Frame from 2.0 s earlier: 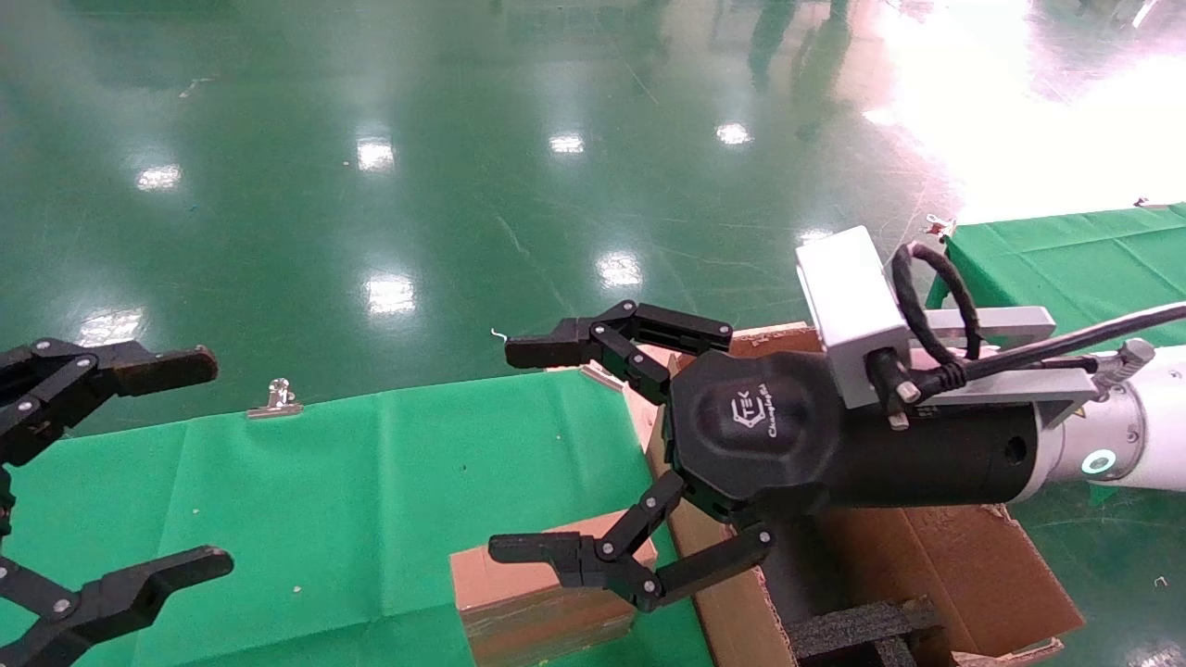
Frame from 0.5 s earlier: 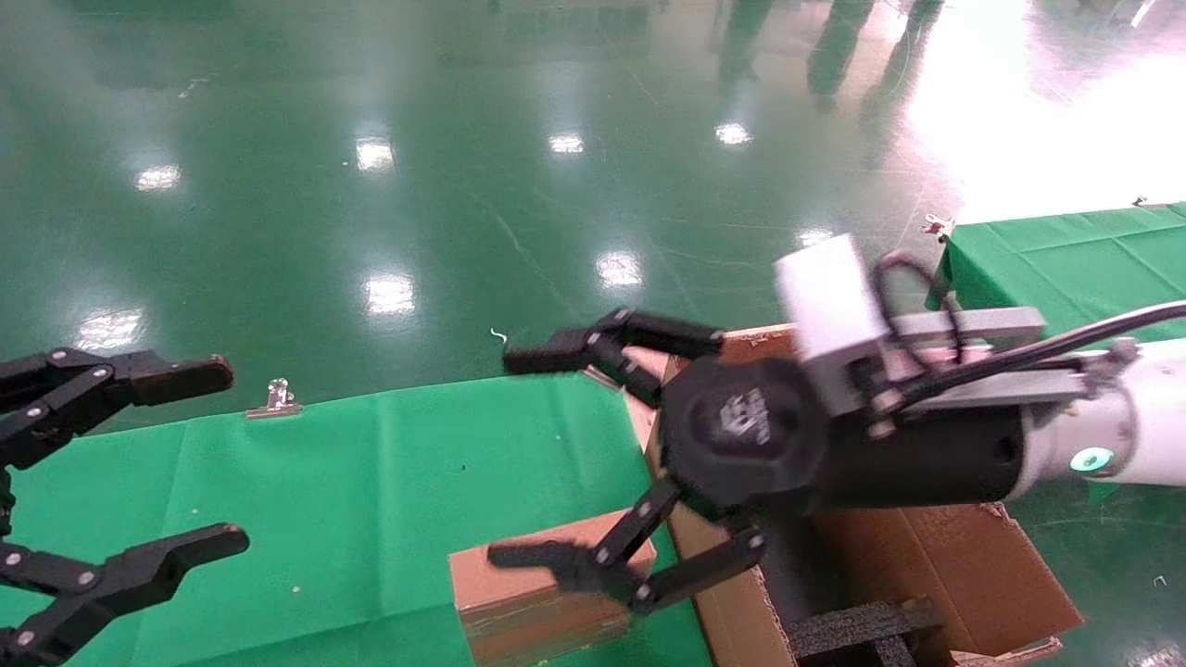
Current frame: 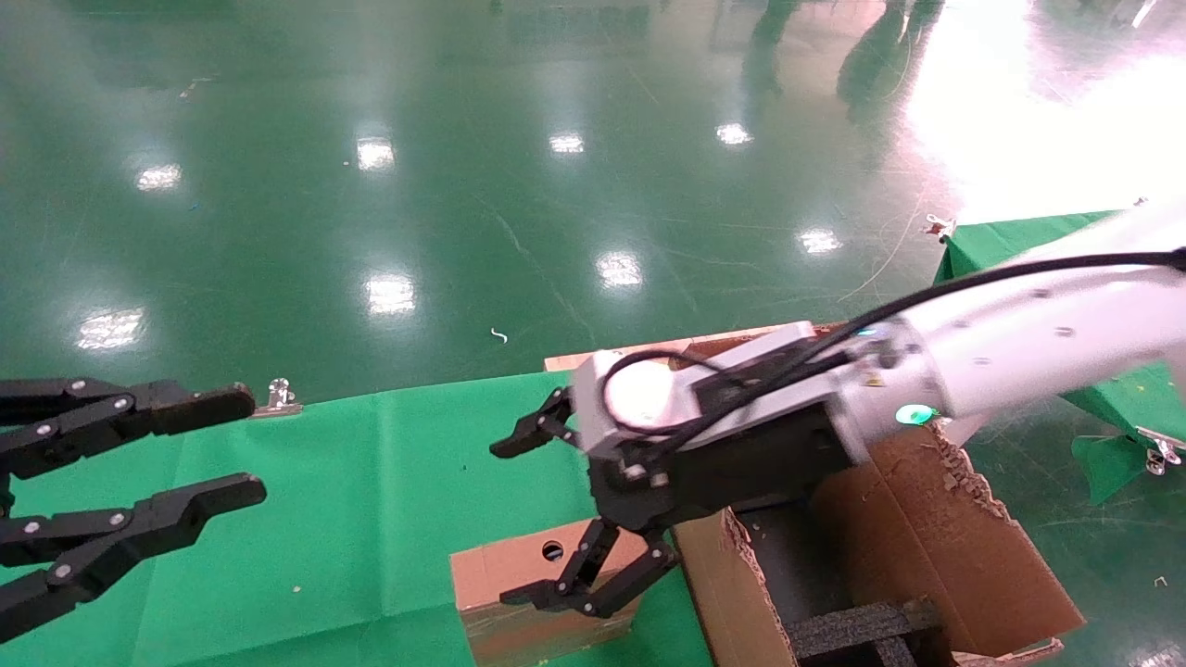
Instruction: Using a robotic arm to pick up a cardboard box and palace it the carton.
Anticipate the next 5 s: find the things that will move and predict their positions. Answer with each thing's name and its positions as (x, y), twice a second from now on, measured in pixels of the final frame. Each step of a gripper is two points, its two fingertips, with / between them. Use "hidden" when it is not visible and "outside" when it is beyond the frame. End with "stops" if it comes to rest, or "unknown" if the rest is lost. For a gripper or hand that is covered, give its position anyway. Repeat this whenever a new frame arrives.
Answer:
small brown cardboard box: (552, 591) (552, 591) (552, 591) (552, 591) (552, 591) (550, 592) (549, 593) (530, 441) (550, 337) (769, 347) (901, 406)
left gripper: (254, 402)/(263, 489) (259, 430)/(263, 456) (259, 432)/(262, 452) (258, 421)/(265, 467) (247, 392)/(260, 504) (231, 378)/(246, 533) (215, 365)/(232, 561) stops
right gripper: (491, 450)/(500, 598) (521, 478)/(541, 611) (535, 503)/(560, 628) (540, 518)/(566, 637) (540, 531)/(560, 631) (536, 546)/(551, 616) (532, 561)/(543, 602) (514, 405)/(523, 446) (532, 296)/(539, 337) (755, 305)/(763, 347) (898, 359)/(899, 402)

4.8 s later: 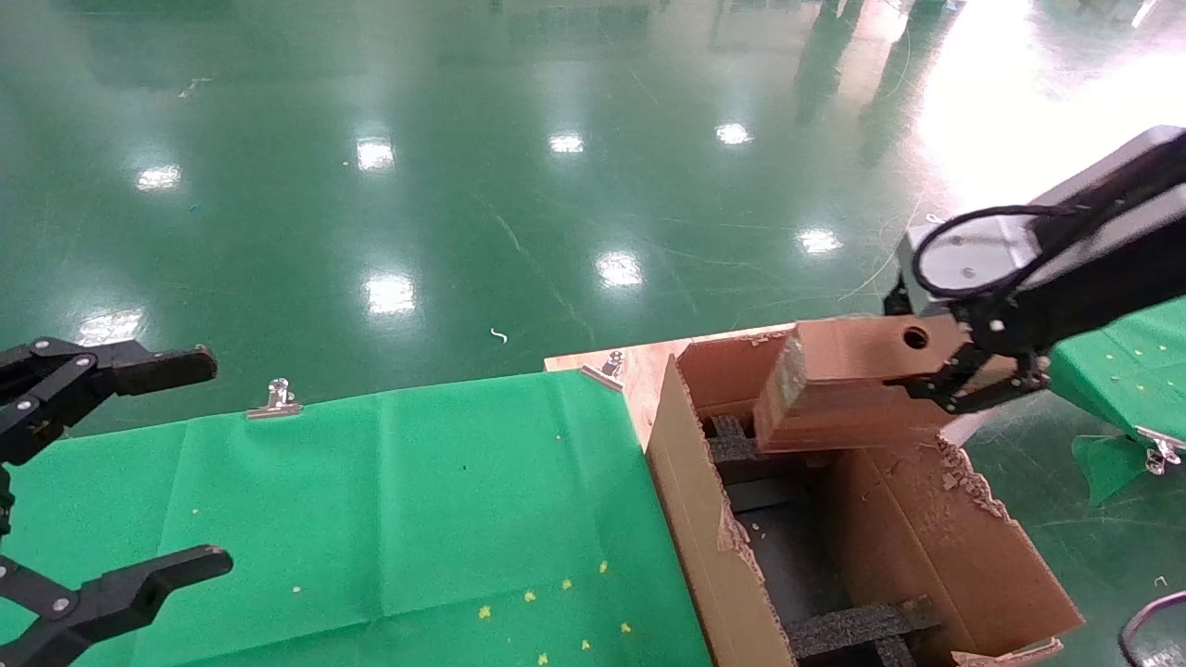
small brown cardboard box: (878, 384) (934, 441) (945, 466) (954, 485) (954, 478) (951, 472) (945, 478) (938, 484) (917, 489) (902, 500) (895, 510)
right gripper: (875, 341)/(884, 384) (932, 387)/(921, 430) (954, 412)/(935, 448) (971, 432)/(947, 463) (976, 428)/(946, 454) (971, 421)/(936, 441) (962, 430)/(923, 445) (947, 443)/(908, 458) (923, 450)/(882, 465) (902, 472)/(862, 485) (895, 487)/(854, 500)

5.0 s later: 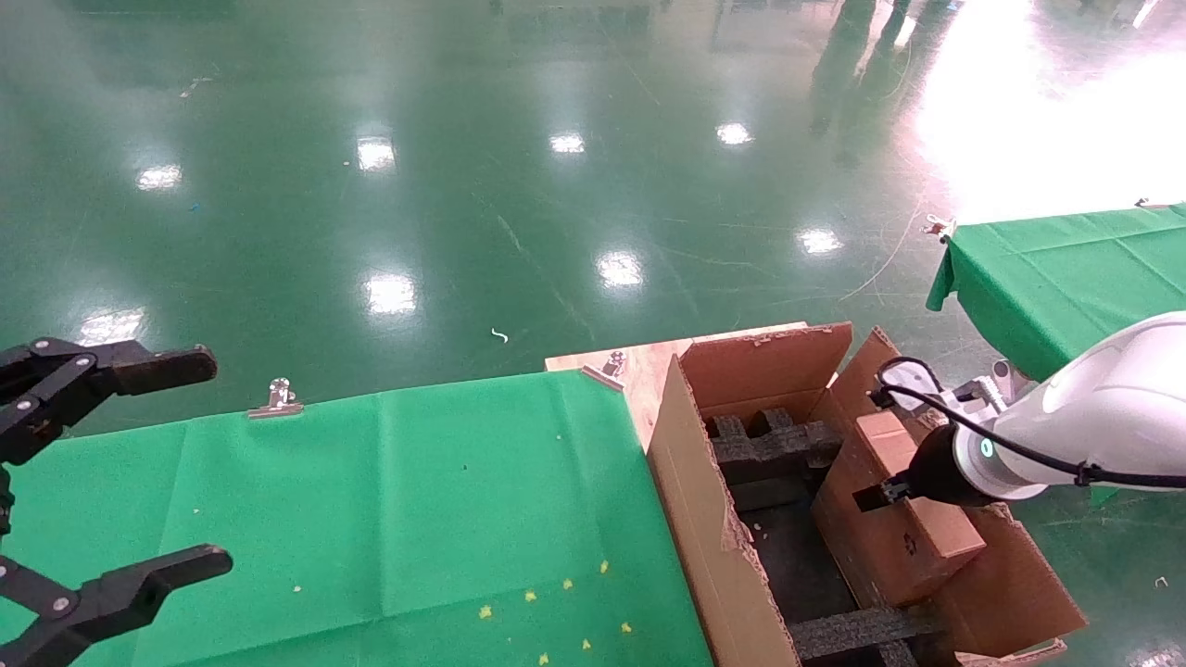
small brown cardboard box: (895, 510) (893, 518) (890, 525) (886, 532) (883, 529) (864, 530) (849, 535) stops
right gripper: (895, 487)/(854, 500) (895, 502)/(856, 515) (892, 514)/(852, 527) (888, 526)/(847, 539) (902, 526)/(854, 545) (908, 484)/(834, 506) (854, 421)/(766, 442) (742, 371)/(672, 398) (650, 330)/(576, 371) (588, 353)/(527, 427) (537, 372)/(487, 472)

